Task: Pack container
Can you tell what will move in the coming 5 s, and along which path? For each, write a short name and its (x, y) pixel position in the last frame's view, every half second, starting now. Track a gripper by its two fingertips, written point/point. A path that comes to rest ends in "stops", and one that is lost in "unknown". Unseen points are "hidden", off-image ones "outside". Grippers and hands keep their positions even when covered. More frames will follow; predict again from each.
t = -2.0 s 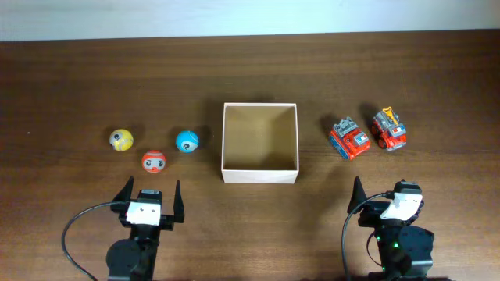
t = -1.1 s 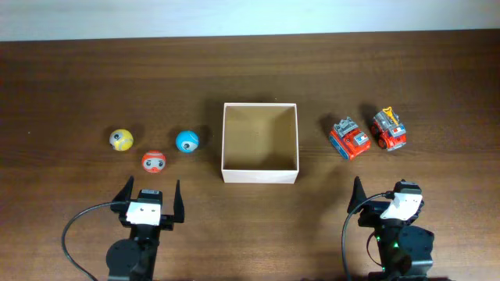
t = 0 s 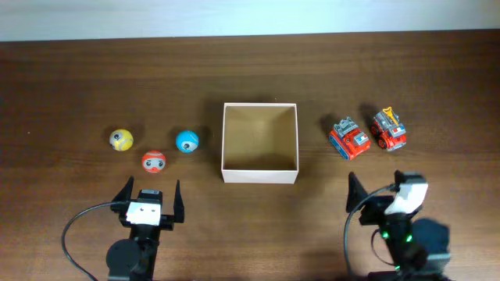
red toy truck with grey top: (349, 138) (349, 138) (349, 138) (349, 138) (349, 139) (346, 137) (344, 133) (340, 126) (330, 109) (301, 102) (253, 109)
robot's right gripper: (352, 173)/(392, 171) (351, 127)/(393, 123) (336, 135)/(368, 122) (331, 143)/(359, 129) (333, 149)/(360, 138) (336, 145)/(355, 138) (333, 137)/(353, 137) (333, 133)/(353, 135) (334, 109)/(355, 111) (285, 101)/(299, 100) (240, 117)/(258, 111)

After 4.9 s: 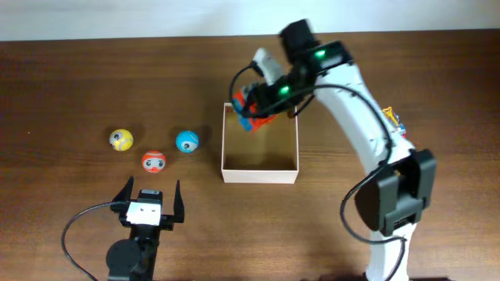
red toy truck with grey top: (254, 108) (251, 113) (246, 118) (238, 121) (238, 125) (238, 127) (236, 131) (234, 135) stops
robot's right gripper: (245, 113)/(261, 108) (236, 118)/(258, 114) (235, 120)/(257, 121) (225, 124)/(246, 126) (228, 128)/(249, 130) (227, 130)/(249, 131) (222, 133)/(247, 134) (220, 133)/(246, 131) (241, 126)/(255, 124) (250, 138)/(261, 135) (239, 135)/(250, 134)

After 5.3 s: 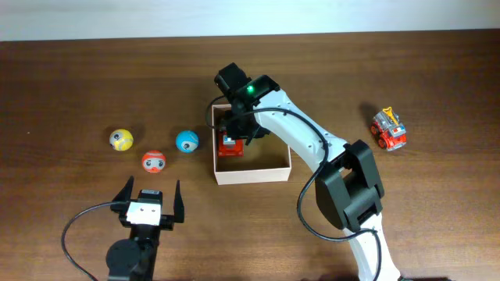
robot's right gripper: (238, 134)/(249, 133) (252, 126)/(263, 126) (263, 122)/(275, 122) (271, 119)/(282, 119) (265, 117)/(276, 117) (290, 102)/(326, 96) (372, 100)/(410, 98) (383, 110)/(417, 109) (375, 124)/(406, 119) (372, 131)/(402, 124) (377, 127)/(397, 124)

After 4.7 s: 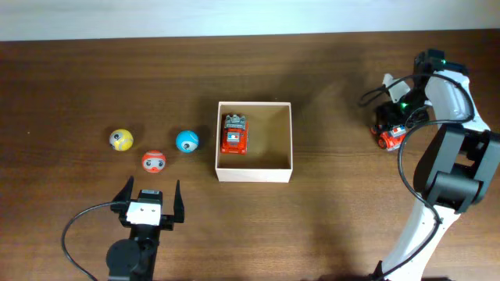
red toy truck with yellow crane: (388, 129) (387, 128) (385, 126) (383, 126) (367, 131) (335, 96) stops
robot's right gripper: (377, 129)/(398, 124) (377, 123)/(395, 124) (377, 119)/(393, 123) (373, 121)/(389, 122) (359, 124)/(374, 125) (337, 94)/(352, 93) (345, 69)/(370, 74) (312, 78)/(342, 91) (314, 78)/(343, 94) (319, 82)/(345, 96) (325, 84)/(350, 97)

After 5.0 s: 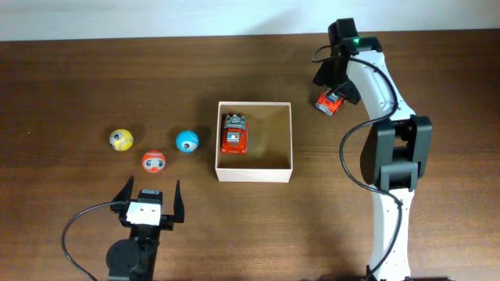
red toy truck with yellow crane: (335, 96) (335, 97) (337, 98) (337, 99) (341, 98) (334, 79) (291, 78) (264, 95) (260, 112) (264, 121) (264, 126)
robot's right gripper: (325, 84)/(350, 97) (329, 91)/(347, 98) (332, 96)/(346, 97) (332, 97)/(346, 98) (334, 96)/(348, 96) (325, 75)/(339, 74) (286, 66)/(297, 66) (255, 95)/(266, 94) (250, 107)/(265, 104) (256, 119)/(270, 116) (256, 126)/(270, 124)

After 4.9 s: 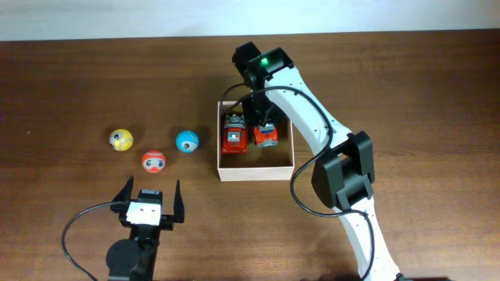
robot's right gripper: (255, 125)/(269, 123) (253, 125)/(274, 123) (254, 125)/(276, 123) (257, 118)/(278, 113) (259, 117)/(280, 111) (259, 99)/(285, 93) (337, 68)/(371, 73) (401, 67)/(440, 82) (410, 68)/(448, 85) stops

